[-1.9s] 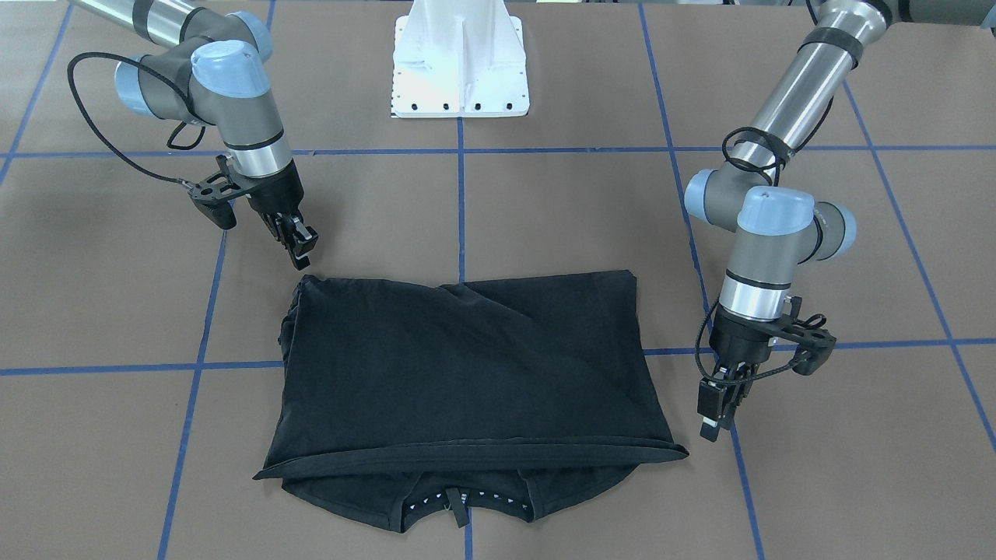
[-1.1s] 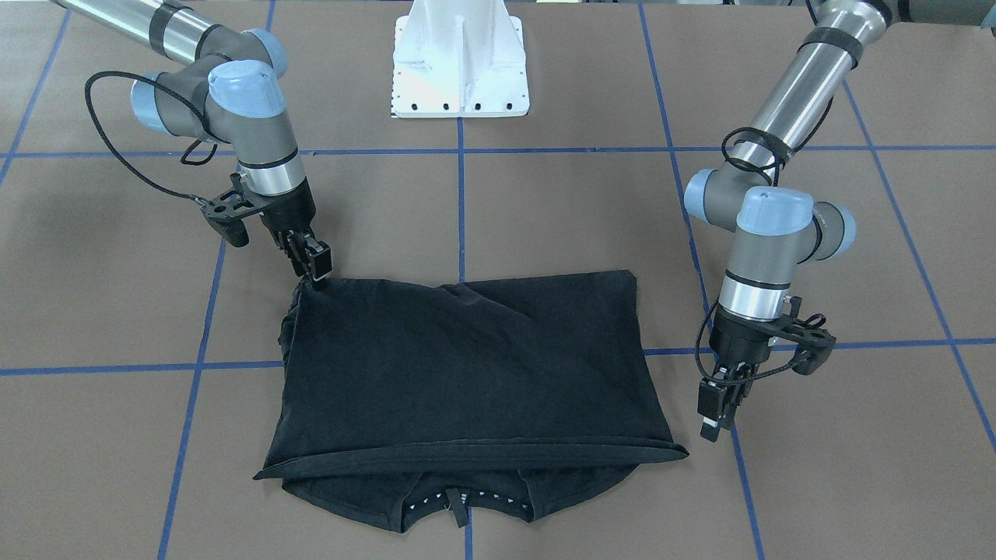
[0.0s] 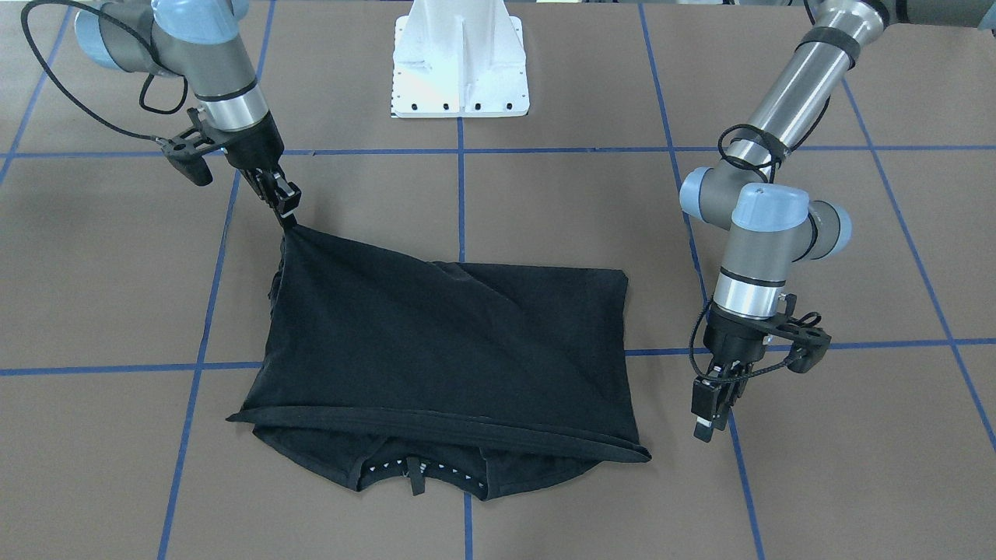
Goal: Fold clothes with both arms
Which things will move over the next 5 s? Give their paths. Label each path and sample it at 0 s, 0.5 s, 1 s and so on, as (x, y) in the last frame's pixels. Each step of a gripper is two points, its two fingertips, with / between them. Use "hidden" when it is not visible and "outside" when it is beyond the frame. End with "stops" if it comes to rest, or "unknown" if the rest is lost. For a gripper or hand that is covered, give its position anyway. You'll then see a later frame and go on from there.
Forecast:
black T-shirt: (444, 361) (419, 313) (395, 266) (389, 255) (389, 255) (389, 255) (389, 255) (389, 255) (389, 255) (406, 266) (424, 277)
robot's left gripper: (716, 430)/(702, 440) (687, 415)/(673, 423) (632, 353)/(616, 358) (614, 287)/(595, 294) (599, 261)/(580, 269) (590, 255)/(571, 263) (588, 254)/(570, 262) (584, 251)/(568, 259) (580, 253)/(573, 257) (576, 250)/(576, 250) (608, 287)/(608, 287)
robot's right gripper: (291, 230)/(291, 230) (312, 122)/(312, 122) (334, 62)/(318, 56) (346, 88)/(307, 72) (343, 139)/(308, 121) (340, 157)/(306, 137) stops

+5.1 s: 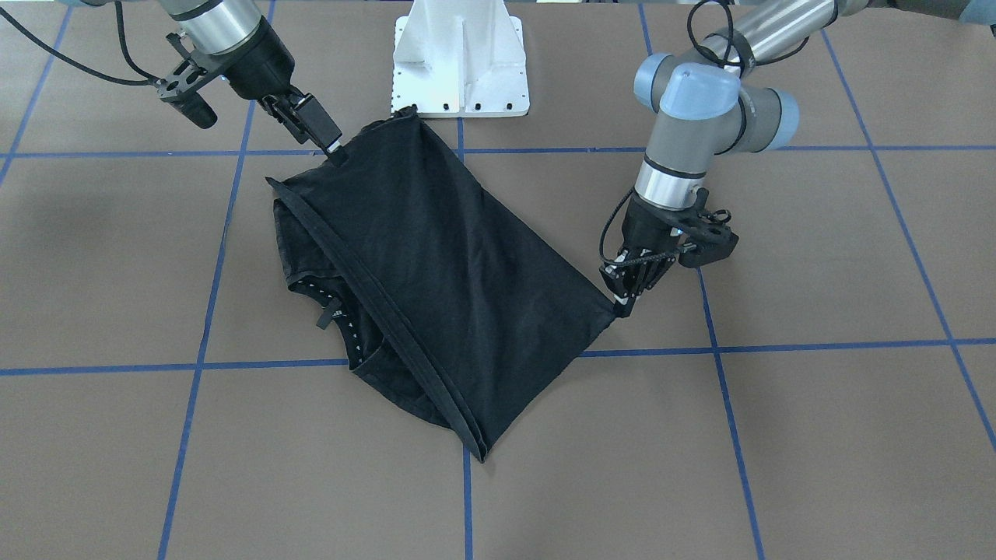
black T-shirt: (430, 280) (440, 299) (450, 318) (460, 336) stops
robot's left gripper: (621, 320)/(621, 320) (611, 444)/(611, 444) (593, 487)/(586, 489) (621, 452)/(586, 457) (658, 388)/(627, 389) (674, 365)/(643, 367) stops
robot's right gripper: (343, 164)/(309, 143) (336, 167)/(303, 146) (336, 171)/(304, 150) (357, 178)/(320, 163) (383, 163)/(332, 165) (386, 168)/(356, 180) (388, 179)/(373, 186) (390, 189)/(376, 196) (385, 195)/(383, 196) (378, 197)/(378, 197) (350, 187)/(350, 187)

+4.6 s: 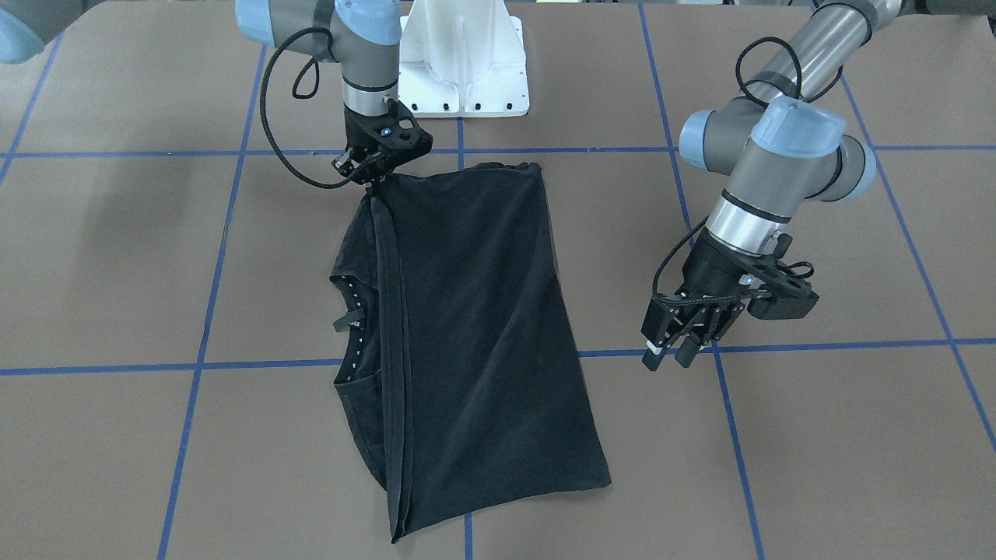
black T-shirt: (461, 338) (455, 330) (450, 324) (450, 324) (450, 324) (450, 324) (450, 324) (450, 324) (450, 324) (445, 317) (440, 309)
robot's left gripper: (680, 365)/(649, 368) (679, 365)/(648, 368) (679, 365)/(649, 368) (679, 365)/(649, 368) (679, 365)/(649, 368) (678, 364)/(648, 368) (678, 364)/(648, 368) (678, 364)/(648, 368) (675, 362)/(646, 366) (634, 300)/(612, 305) (590, 205)/(575, 209)
robot's right gripper: (373, 196)/(373, 196) (352, 183)/(352, 183) (360, 177)/(353, 178) (383, 180)/(348, 177) (382, 193)/(354, 181) (374, 204)/(348, 189) (373, 206)/(348, 192) (364, 203)/(359, 201) (366, 200)/(364, 199) (365, 190)/(363, 189) (356, 171)/(354, 170)

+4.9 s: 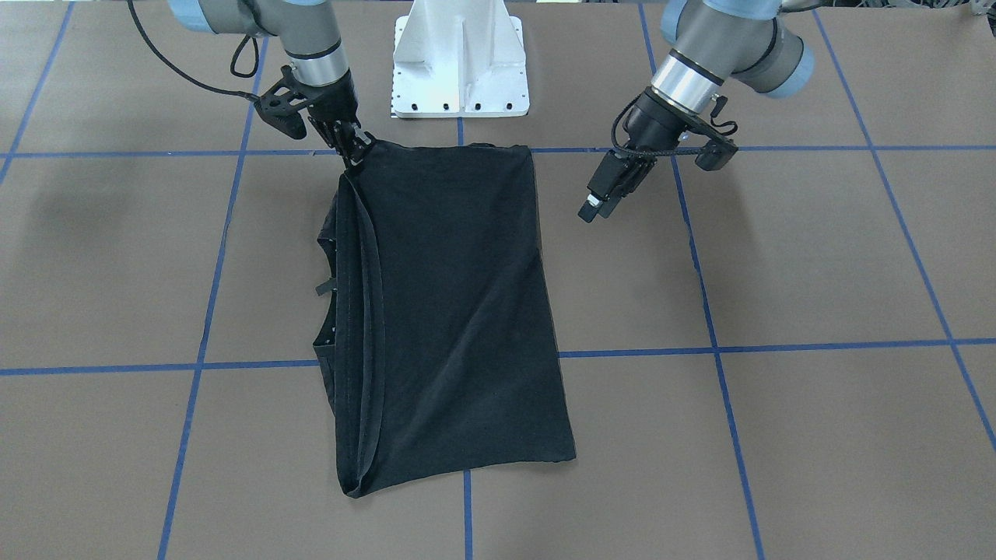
black T-shirt: (440, 310) (439, 306) (437, 303) (437, 303) (436, 299) (434, 294) (431, 273) (427, 231) (427, 225) (430, 255) (434, 286)
robot's left gripper: (600, 219)/(584, 222) (562, 174)/(547, 181) (536, 153)/(522, 159) (532, 150)/(518, 156) (525, 152)/(516, 156) (521, 147)/(520, 147) (520, 105)/(520, 105) (519, 42)/(518, 42) (516, 104)/(516, 104) (524, 198)/(523, 198) (535, 274)/(535, 274)
robot's right gripper: (357, 175)/(355, 174) (356, 168)/(354, 166) (357, 167)/(355, 166) (357, 167)/(355, 166) (357, 167)/(356, 166) (359, 165)/(357, 164) (355, 131)/(353, 130) (342, 87)/(340, 86) (344, 146)/(342, 144) (352, 231)/(350, 229) (346, 301)/(344, 299)

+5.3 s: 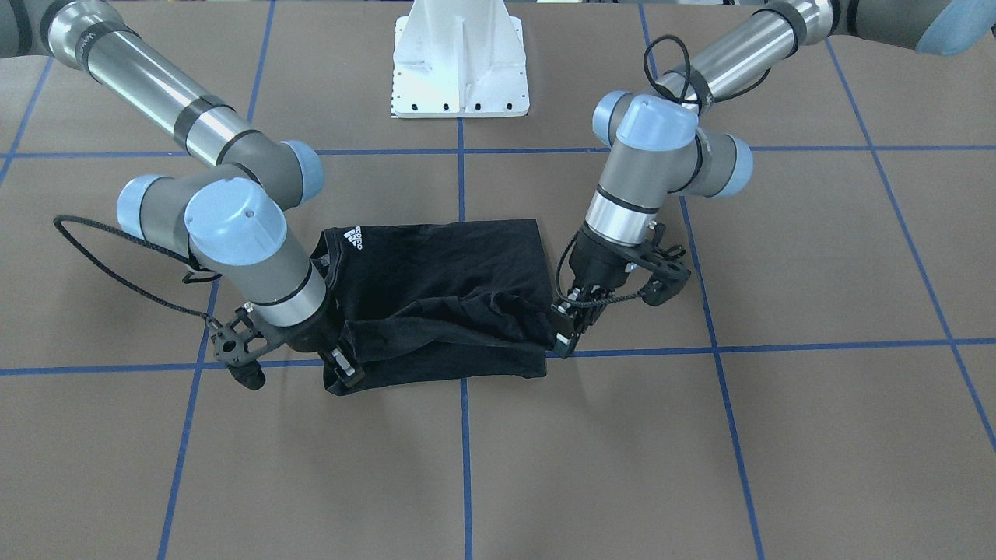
robot's left gripper: (562, 352)/(560, 352) (626, 403)/(600, 420) (638, 376)/(597, 388) (727, 325)/(671, 314) (920, 288)/(855, 266) outside outside stops
robot's right gripper: (356, 380)/(346, 367) (327, 444)/(292, 404) (294, 420)/(255, 386) (153, 384)/(95, 374) outside outside outside outside outside stops

